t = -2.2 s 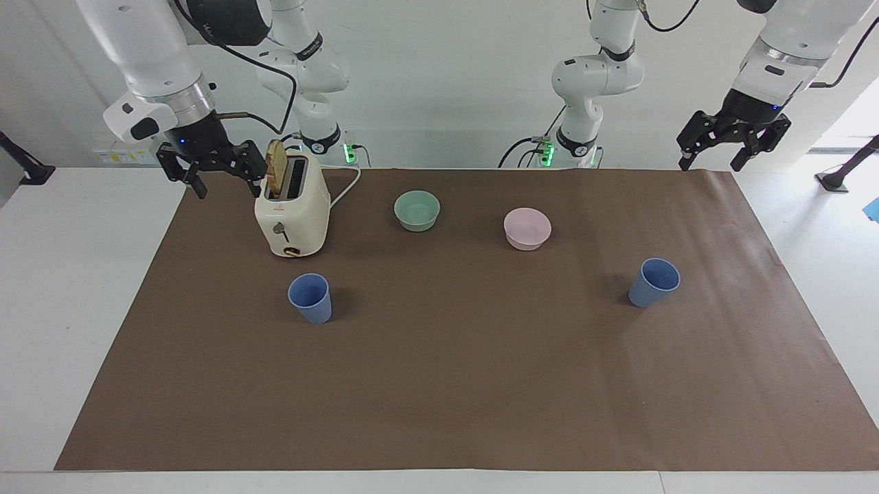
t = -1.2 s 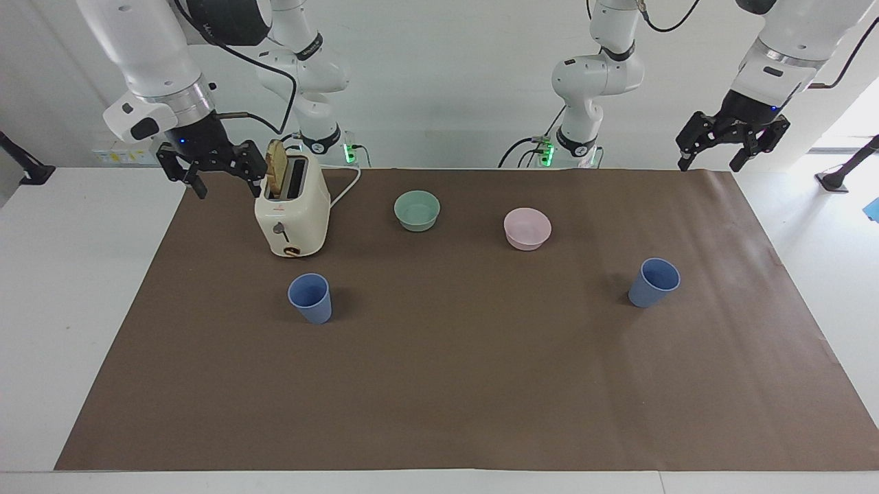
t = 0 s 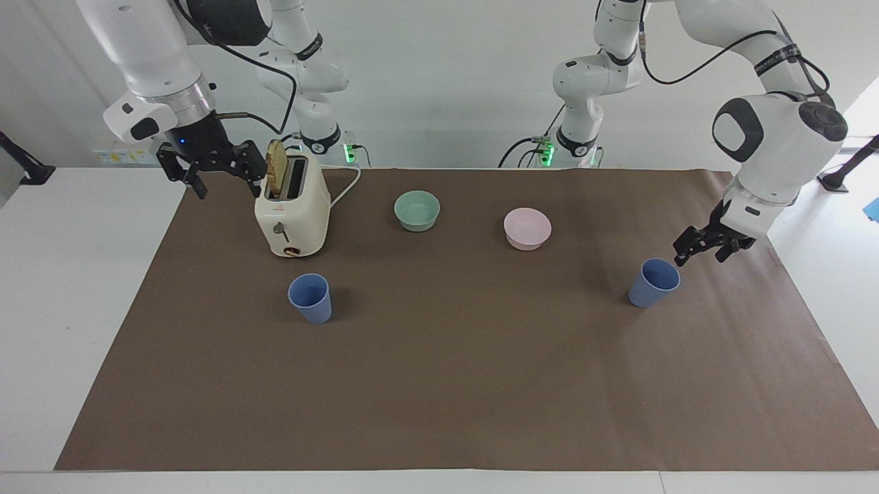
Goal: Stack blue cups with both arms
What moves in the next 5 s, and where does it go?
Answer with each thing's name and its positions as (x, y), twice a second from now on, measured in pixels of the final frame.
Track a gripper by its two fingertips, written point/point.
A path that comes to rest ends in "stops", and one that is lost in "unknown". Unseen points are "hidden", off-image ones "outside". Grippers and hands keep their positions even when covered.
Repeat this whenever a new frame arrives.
blue cup: (654, 283) (654, 283) (654, 283) (663, 283) (649, 282) (567, 283) (481, 287) stops
robot's left gripper: (678, 267)/(716, 263) (664, 281)/(700, 278) (668, 283)/(682, 282) (693, 282)/(695, 282) (629, 278)/(630, 277) (513, 284)/(515, 283) (497, 283)/(499, 283) (493, 284)/(495, 284) (486, 286)/(504, 283) (515, 287)/(553, 280) (590, 263)/(631, 260)
robot's right gripper: (205, 195)/(256, 194) (205, 195)/(256, 194) (205, 195)/(256, 194) (205, 195)/(256, 194) (205, 195)/(256, 194) (205, 195)/(256, 194) (205, 195)/(256, 194) (205, 195)/(256, 194) (205, 195)/(256, 194) (214, 195)/(263, 194) (251, 231)/(293, 229)

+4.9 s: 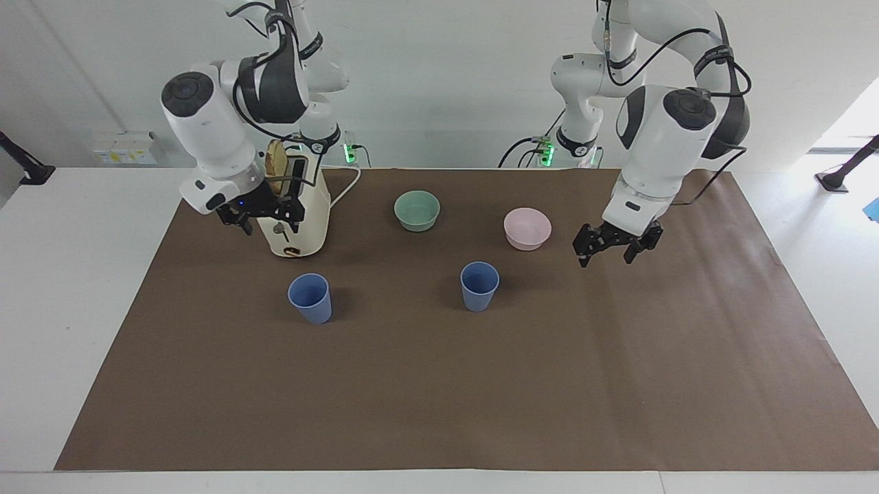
blue cup: (310, 298) (310, 298) (310, 298) (310, 298) (313, 295) (324, 289) (366, 274) (437, 247) (487, 234) (484, 245) (477, 252)
robot's left gripper: (582, 266)/(624, 262) (627, 245)/(671, 244) (655, 203)/(702, 203) (675, 163)/(726, 165) (680, 159)/(731, 161) (679, 158)/(730, 161) (678, 157)/(729, 160) (678, 158)/(729, 160) stops
robot's right gripper: (244, 226)/(288, 224) (271, 259)/(312, 257) (266, 277)/(307, 275) (267, 287)/(307, 285) (281, 291)/(301, 290) (311, 283)/(313, 283) (371, 262)/(374, 262) (439, 228)/(441, 228) (465, 230)/(468, 230) (461, 242)/(463, 242) (456, 247)/(458, 247)

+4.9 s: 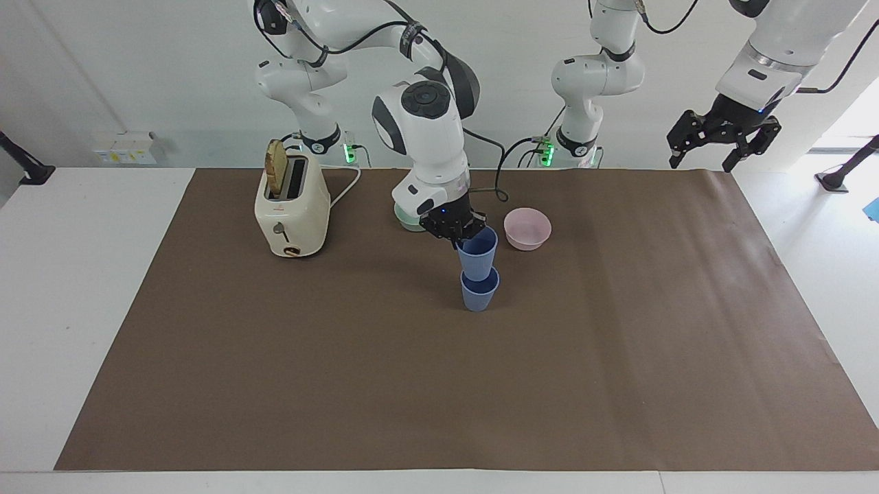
blue cup: (477, 252) (477, 252) (477, 252) (477, 258) (477, 274) stops
robot's right gripper: (457, 247)/(459, 247) (456, 247)/(458, 247) (456, 247)/(458, 248) (457, 266)/(459, 267) (452, 268)/(461, 268) (437, 264)/(475, 266) (396, 247)/(440, 250) (320, 236)/(367, 236) (244, 207)/(295, 207) (205, 196)/(257, 198) (204, 194)/(256, 196)

